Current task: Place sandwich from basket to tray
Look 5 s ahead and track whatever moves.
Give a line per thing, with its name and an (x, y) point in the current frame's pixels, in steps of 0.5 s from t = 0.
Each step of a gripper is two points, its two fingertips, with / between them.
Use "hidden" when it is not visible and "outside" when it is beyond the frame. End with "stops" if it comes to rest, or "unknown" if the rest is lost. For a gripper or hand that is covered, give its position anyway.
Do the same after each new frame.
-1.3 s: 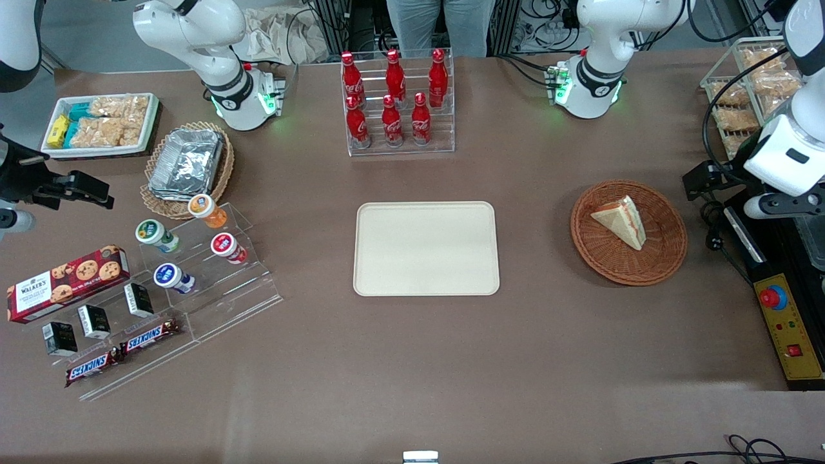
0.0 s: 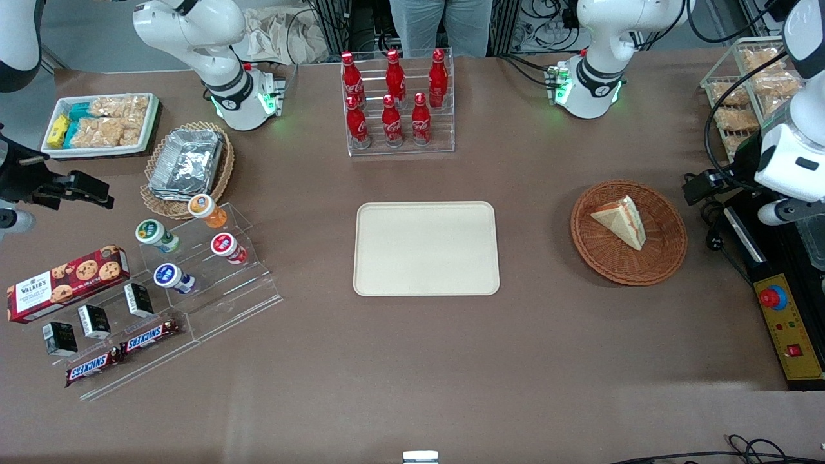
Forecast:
triangular sandwich: (621, 222) (621, 222) (621, 222) (621, 222) (621, 222) (621, 222) (621, 222) (621, 222) (623, 222) (630, 218) (641, 196)
gripper: (689, 202)/(738, 187) (684, 204)/(725, 180) (672, 194)/(705, 167) (658, 193)/(685, 165) (649, 202)/(671, 174) (631, 209)/(650, 183) (621, 221)/(639, 196) (615, 225)/(633, 201) (615, 225)/(625, 211) (626, 219)/(632, 209) (637, 191)/(644, 184)

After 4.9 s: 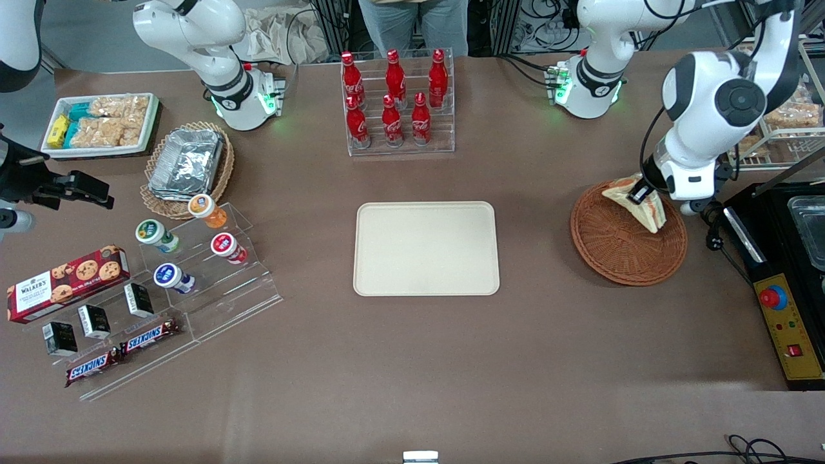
triangular sandwich: (638, 202) (648, 177) (586, 170) (531, 185) (490, 218) (481, 243) stops
gripper: (633, 198)/(639, 191) (642, 172)/(651, 167) (585, 154)/(597, 152) (528, 162)/(540, 163) (485, 196)/(495, 197) (480, 226)/(489, 226) (481, 230)/(490, 230) (471, 230)/(488, 230) (460, 240)/(496, 240) (526, 223)/(572, 222) (606, 232)/(655, 228)

